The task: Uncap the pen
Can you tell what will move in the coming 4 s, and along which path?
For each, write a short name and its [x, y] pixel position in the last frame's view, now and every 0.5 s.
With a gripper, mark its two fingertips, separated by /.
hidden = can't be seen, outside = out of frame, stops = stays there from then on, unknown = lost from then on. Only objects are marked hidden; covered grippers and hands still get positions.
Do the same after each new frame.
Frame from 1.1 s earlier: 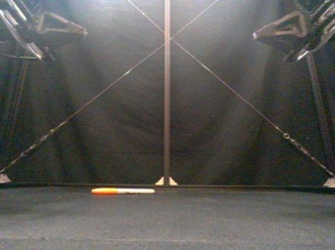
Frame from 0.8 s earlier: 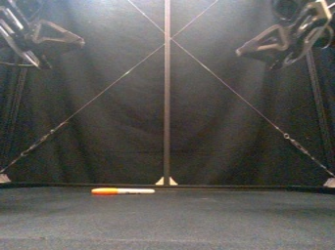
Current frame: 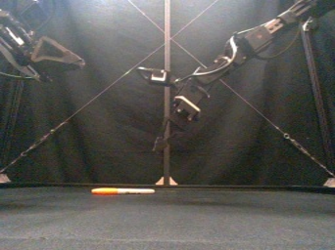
marker pen with orange cap: [123, 192] [123, 192] [123, 192] [123, 192] [136, 190] [129, 133] [126, 113] [126, 105] [127, 104]
robot's left gripper: [73, 60]/[73, 60] [71, 66]/[71, 66] [71, 66]/[71, 66] [72, 67]/[72, 67] [76, 73]/[75, 70] [84, 83]/[77, 65] [92, 96]/[86, 81] [102, 102]/[98, 89] [102, 99]/[101, 95]
robot's right gripper: [155, 137]/[155, 137] [137, 159]/[139, 155] [137, 168]/[140, 165] [138, 179]/[141, 175] [149, 174]/[149, 173] [150, 124]/[150, 124] [152, 106]/[151, 107] [151, 102]/[150, 103] [154, 104]/[153, 104]

